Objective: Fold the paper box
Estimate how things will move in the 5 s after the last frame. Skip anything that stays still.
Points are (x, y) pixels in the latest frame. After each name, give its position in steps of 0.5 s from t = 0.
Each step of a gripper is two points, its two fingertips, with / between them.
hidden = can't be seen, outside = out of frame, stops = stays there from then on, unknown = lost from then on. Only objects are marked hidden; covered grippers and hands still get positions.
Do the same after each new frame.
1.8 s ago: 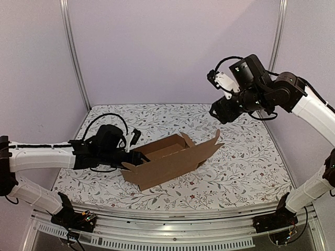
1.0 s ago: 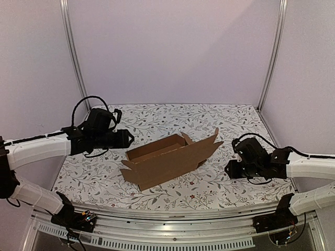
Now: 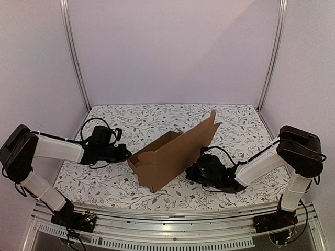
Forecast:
brown cardboard box: (172, 155) (173, 156) (174, 157) (175, 157) (175, 157) (174, 157) (174, 156) (176, 155) (181, 160) (185, 165) (187, 162)
robot's left gripper: (130, 155)/(131, 155) (135, 174)/(135, 174) (158, 179)/(159, 179) (155, 168)/(158, 169) (139, 150)/(143, 150) (127, 143)/(128, 143) (137, 132)/(138, 131) (146, 138)/(147, 137) (147, 152)/(148, 152) (150, 172)/(151, 172) (146, 162)/(149, 161)
robot's right gripper: (187, 169)/(187, 169) (189, 155)/(189, 155) (197, 147)/(197, 147) (215, 147)/(216, 148) (223, 167)/(224, 167) (217, 181)/(218, 181) (208, 186)/(209, 186) (198, 182)/(199, 182) (207, 178)/(209, 178) (222, 170)/(225, 171) (222, 164)/(226, 164)

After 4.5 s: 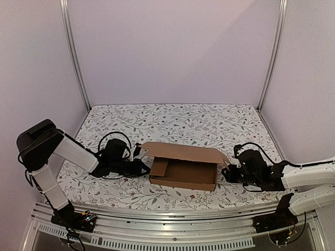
brown cardboard box: (185, 165) (188, 162) (190, 158) (192, 156) (192, 158) (191, 159) stops
robot's left gripper: (150, 171)/(151, 171) (146, 162)/(149, 161) (151, 157)/(157, 156) (151, 158)/(158, 159) (144, 153)/(152, 153) (146, 160)/(155, 158) (152, 156)/(160, 153) (152, 155)/(161, 153) (149, 155)/(159, 153) (152, 158)/(163, 152) (158, 156)/(169, 153)
robot's right gripper: (222, 171)/(226, 171) (221, 163)/(226, 163) (218, 155)/(223, 156) (218, 156)/(223, 156) (219, 155)/(224, 155) (221, 153)/(226, 154) (221, 155)/(226, 156) (221, 155)/(226, 156) (221, 156)/(226, 156) (220, 157)/(226, 157) (220, 159)/(226, 159)

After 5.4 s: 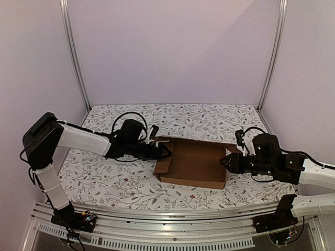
brown cardboard box: (193, 162) (194, 160) (194, 156) (195, 151) (194, 148) (192, 146) (192, 146) (194, 146) (195, 145) (197, 144) (202, 145)
robot's left gripper: (159, 155)/(171, 154) (158, 154)/(169, 154) (155, 151)/(167, 151) (141, 147)/(157, 146) (142, 157)/(157, 155) (151, 158)/(162, 153) (155, 155)/(164, 150) (159, 153)/(167, 150) (160, 154)/(169, 153) (163, 154)/(170, 154) (167, 154)/(172, 154)
robot's right gripper: (221, 160)/(226, 161) (221, 157)/(227, 158) (228, 139)/(234, 141) (228, 130)/(235, 133) (225, 122)/(232, 125) (223, 120)/(230, 124) (222, 121)/(230, 124) (222, 121)/(230, 124) (222, 119)/(229, 123) (222, 120)/(229, 123) (227, 124)/(234, 128)

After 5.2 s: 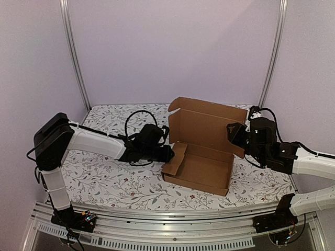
brown cardboard box: (204, 146) (208, 148) (211, 150) (215, 151) (218, 153) (222, 154) (225, 155) (228, 155) (223, 159) (212, 157) (199, 148)
robot's left gripper: (170, 154)/(174, 155) (172, 156)/(176, 156) (170, 158)/(179, 159) (173, 163)/(183, 165) (179, 165)/(187, 168) (181, 165)/(191, 168) (183, 167)/(195, 171) (191, 174)/(201, 177) (190, 177)/(190, 177) (177, 172)/(177, 172) (160, 166)/(160, 166)
robot's right gripper: (228, 125)/(235, 129) (231, 129)/(237, 133) (234, 131)/(240, 135) (234, 132)/(240, 136) (233, 133)/(240, 137) (233, 134)/(239, 138) (232, 134)/(239, 138) (233, 137)/(239, 141) (232, 138)/(239, 142) (220, 131)/(230, 133) (208, 148)/(218, 146)

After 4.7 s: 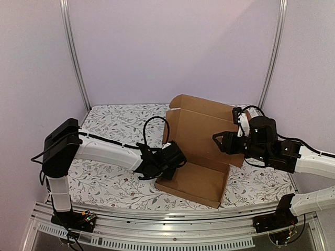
brown cardboard box: (200, 150) (198, 147) (196, 144) (197, 143) stops
robot's left gripper: (165, 166)/(165, 166) (160, 166)/(161, 166) (156, 165)/(164, 166) (162, 164)/(167, 165) (166, 163)/(166, 163) (158, 161)/(169, 163) (156, 149)/(172, 153) (141, 131)/(155, 134) (148, 113)/(160, 115) (156, 111)/(166, 114) (163, 111)/(166, 112)
robot's right gripper: (213, 137)/(223, 137) (200, 152)/(208, 150) (196, 149)/(206, 148) (197, 149)/(207, 148) (201, 150)/(211, 149) (204, 146)/(216, 145) (211, 143)/(223, 141) (230, 132)/(245, 130) (240, 125)/(257, 125) (232, 121)/(244, 122) (232, 118)/(236, 119)

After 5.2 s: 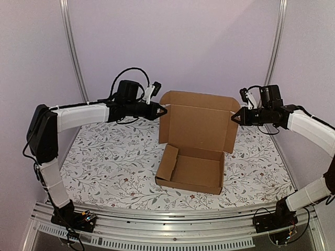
brown cardboard box: (196, 141) (194, 146) (194, 151) (194, 156) (196, 164) (197, 170) (199, 171) (199, 167) (199, 169) (201, 173) (202, 176)
robot's left gripper: (165, 111)/(165, 111) (163, 118)/(163, 118) (162, 125)/(162, 125) (161, 134)/(161, 134) (162, 146)/(162, 146) (162, 152)/(163, 152) (168, 152)/(168, 152) (171, 154)/(171, 154) (169, 159)/(170, 159) (168, 167)/(168, 167) (173, 164)/(173, 164)
robot's right gripper: (232, 118)/(232, 118) (231, 124)/(231, 124) (230, 131)/(230, 131) (229, 137)/(229, 137) (232, 146)/(232, 146) (231, 158)/(231, 158) (234, 159)/(234, 159) (234, 159)/(234, 159) (232, 162)/(234, 162) (220, 169)/(237, 167) (228, 176)/(243, 169)

